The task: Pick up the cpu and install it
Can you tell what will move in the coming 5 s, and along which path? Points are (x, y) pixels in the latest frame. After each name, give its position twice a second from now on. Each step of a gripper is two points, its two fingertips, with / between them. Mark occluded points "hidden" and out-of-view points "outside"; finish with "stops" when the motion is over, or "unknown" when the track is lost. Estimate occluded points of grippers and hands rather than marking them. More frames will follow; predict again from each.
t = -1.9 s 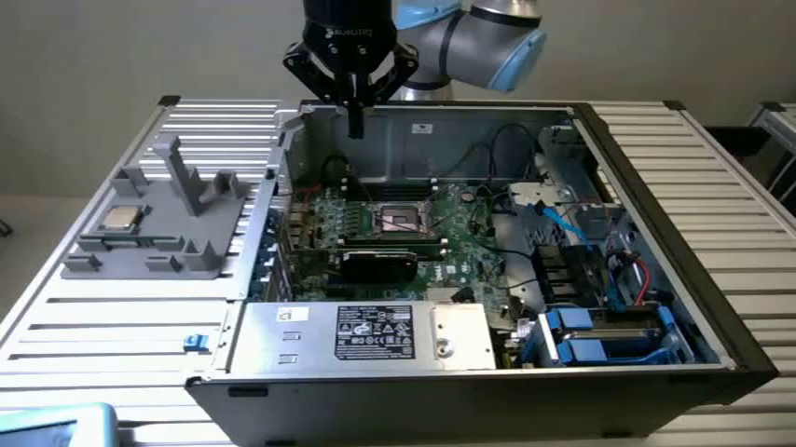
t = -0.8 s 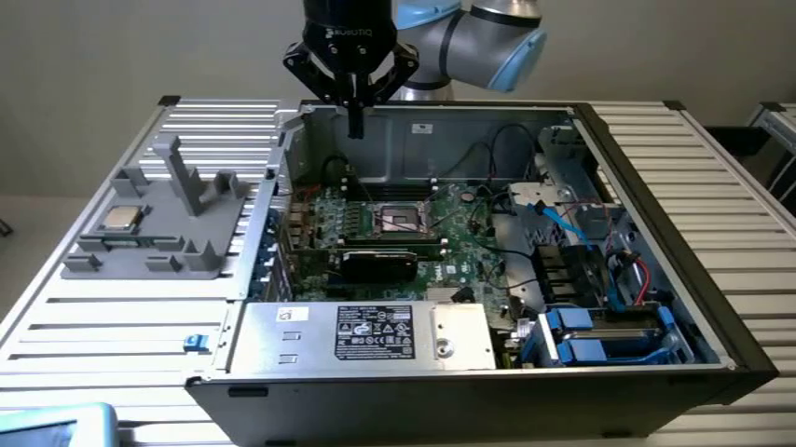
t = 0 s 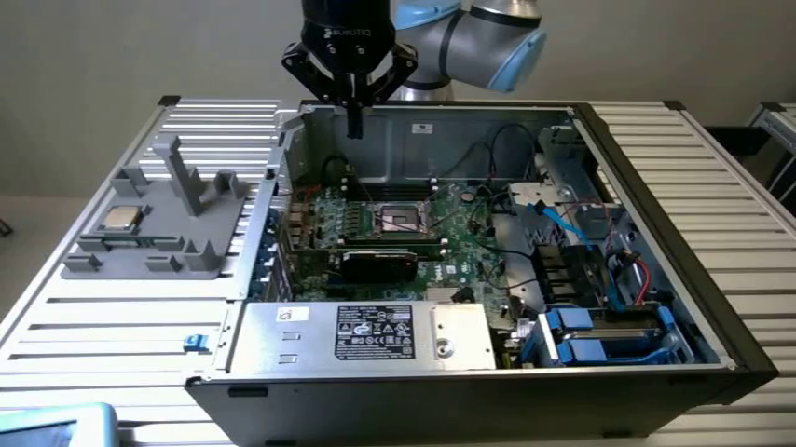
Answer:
gripper: (358, 134)/(357, 134) (350, 134)/(349, 134) (336, 134)/(335, 134) (317, 134)/(316, 134) (301, 134)/(300, 134) (280, 134)/(279, 134) (259, 135)/(259, 135) (238, 135)/(238, 135) (217, 135)/(216, 135) (196, 135)/(195, 135) (174, 135)/(173, 135)

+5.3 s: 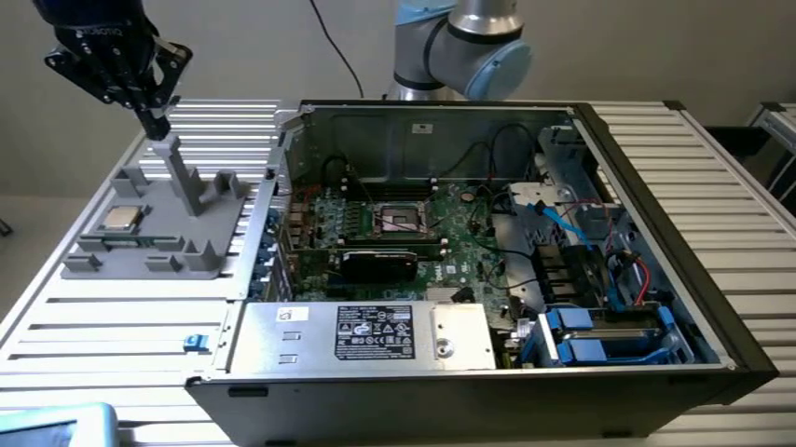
gripper: (162, 135)/(161, 135) (152, 132)/(151, 132) (138, 129)/(137, 129) (120, 128)/(119, 128) (103, 128)/(102, 128) (85, 126)/(84, 126) (69, 123)/(68, 123) (59, 121)/(58, 121) (60, 115)/(59, 115) stops

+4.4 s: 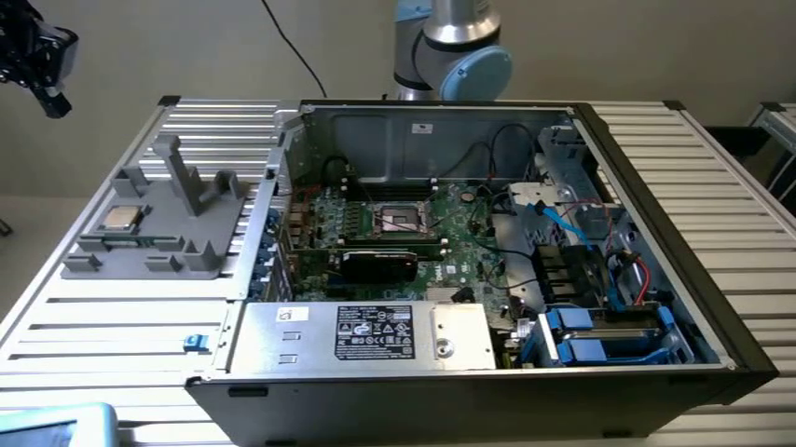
gripper: (61, 114)/(60, 114) (61, 114)/(60, 113) (61, 113)/(60, 113) (65, 114)/(56, 114) (74, 113)/(47, 113) (80, 112)/(38, 111) (82, 111)/(34, 112) (83, 115)/(34, 116) (81, 119)/(33, 120) (82, 122)/(33, 124) (85, 128)/(37, 130)

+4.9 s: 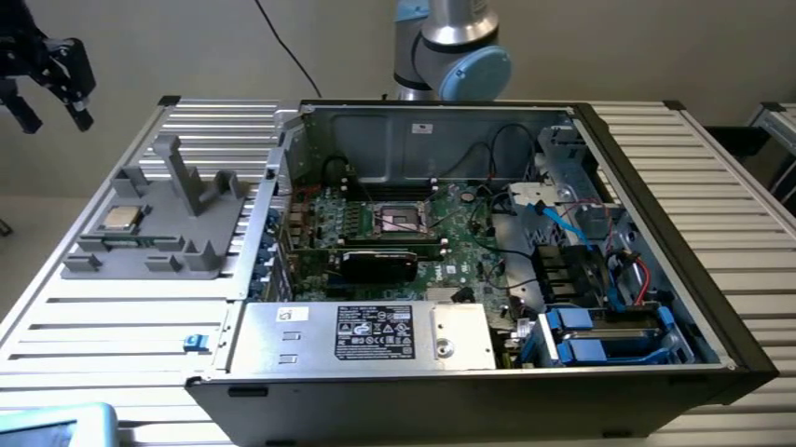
gripper: (85, 127)/(36, 129) (87, 133)/(39, 135) (89, 139)/(42, 140) (91, 144)/(45, 145) (93, 147)/(47, 148) (96, 152)/(51, 153) (102, 157)/(51, 158) (103, 160)/(52, 160) (105, 164)/(55, 165) (109, 169)/(59, 170) (113, 173)/(64, 174)

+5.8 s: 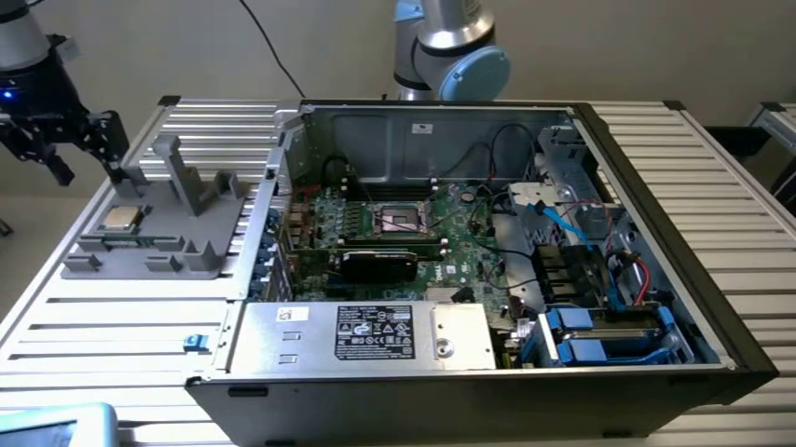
gripper: (118, 181)/(70, 182) (120, 186)/(73, 186) (123, 190)/(76, 191) (125, 195)/(79, 196) (128, 199)/(82, 200) (130, 204)/(85, 204) (133, 208)/(89, 209) (136, 210)/(92, 210) stops

